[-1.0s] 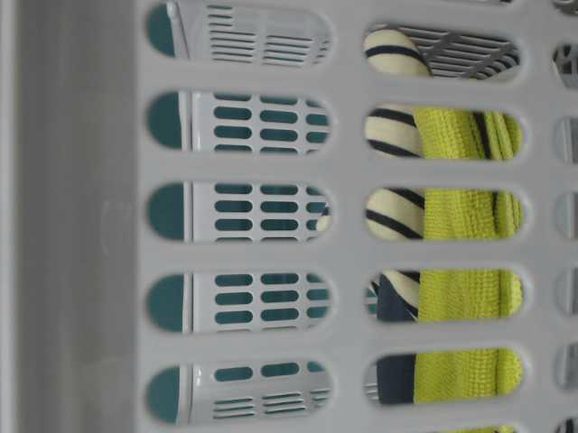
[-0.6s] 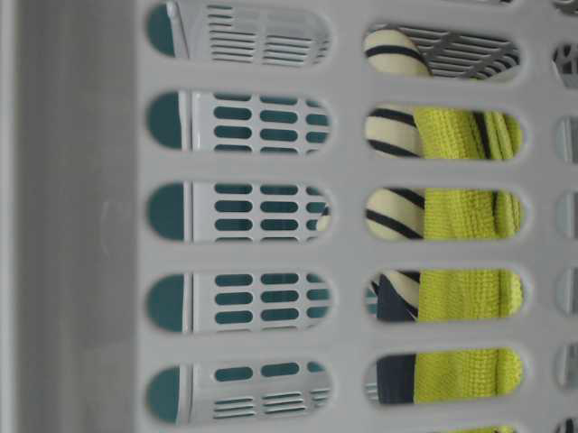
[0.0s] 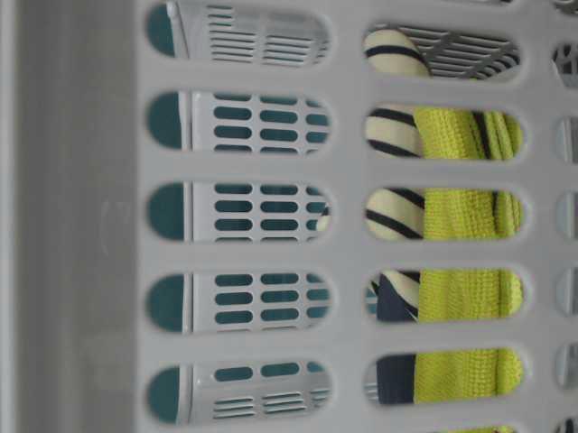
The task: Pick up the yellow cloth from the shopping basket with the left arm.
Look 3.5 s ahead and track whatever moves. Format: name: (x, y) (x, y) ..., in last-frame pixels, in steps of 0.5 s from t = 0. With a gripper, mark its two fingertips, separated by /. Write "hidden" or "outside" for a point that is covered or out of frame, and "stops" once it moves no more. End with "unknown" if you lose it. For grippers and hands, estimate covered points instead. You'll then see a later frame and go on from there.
yellow cloth: (471, 263) (471, 263) (475, 265) (427, 260) (352, 253) hidden hidden hidden
black robot gripper: outside (319, 251)/(317, 265) (519, 245)/(519, 262) (463, 241)/(463, 258) (363, 235)/(363, 254) outside outside outside

